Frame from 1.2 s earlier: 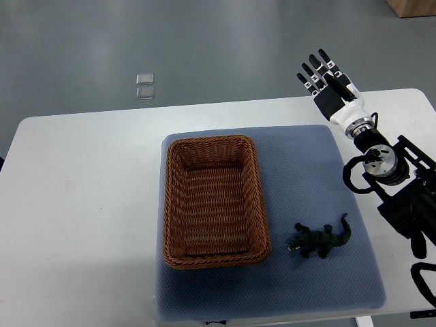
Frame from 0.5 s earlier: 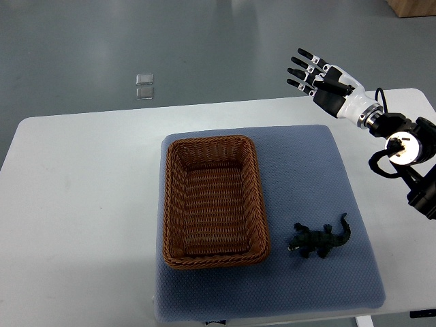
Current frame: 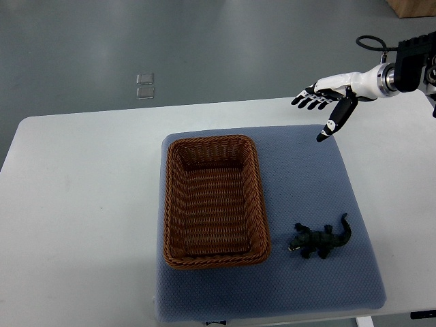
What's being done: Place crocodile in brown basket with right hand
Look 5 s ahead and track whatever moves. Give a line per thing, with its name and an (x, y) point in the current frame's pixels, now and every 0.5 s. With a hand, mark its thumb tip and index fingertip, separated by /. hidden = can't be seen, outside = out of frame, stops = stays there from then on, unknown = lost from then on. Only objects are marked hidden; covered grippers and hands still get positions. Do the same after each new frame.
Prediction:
dark green toy crocodile: (320, 239) (320, 239) (320, 239) (320, 239) (320, 239) (320, 239) (322, 239) (326, 224) (331, 207) (311, 170) (255, 149)
white and black five-fingered robot hand: (319, 140)/(293, 103) (332, 172)/(298, 137) (341, 205)/(301, 171) (336, 234)/(293, 201) (335, 244)/(293, 209) (341, 252)/(305, 217) (343, 251)/(315, 228) (347, 234)/(323, 213) (353, 217)/(332, 196) (335, 180)/(314, 159) (279, 158)/(259, 139)

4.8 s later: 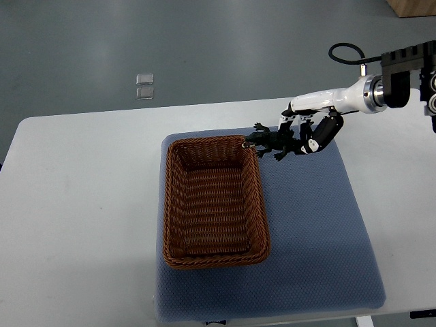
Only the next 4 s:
dark green toy crocodile: (277, 141) (220, 163) (214, 177) (214, 190) (214, 198) stops
white and black five-fingered robot hand: (301, 151)/(280, 131) (243, 170)/(226, 152) (236, 182)/(215, 163) (234, 192)/(209, 171) (235, 185)/(208, 159) (244, 98)/(238, 67) (275, 50)/(283, 23) (295, 69)/(293, 46) (307, 80)/(299, 59)

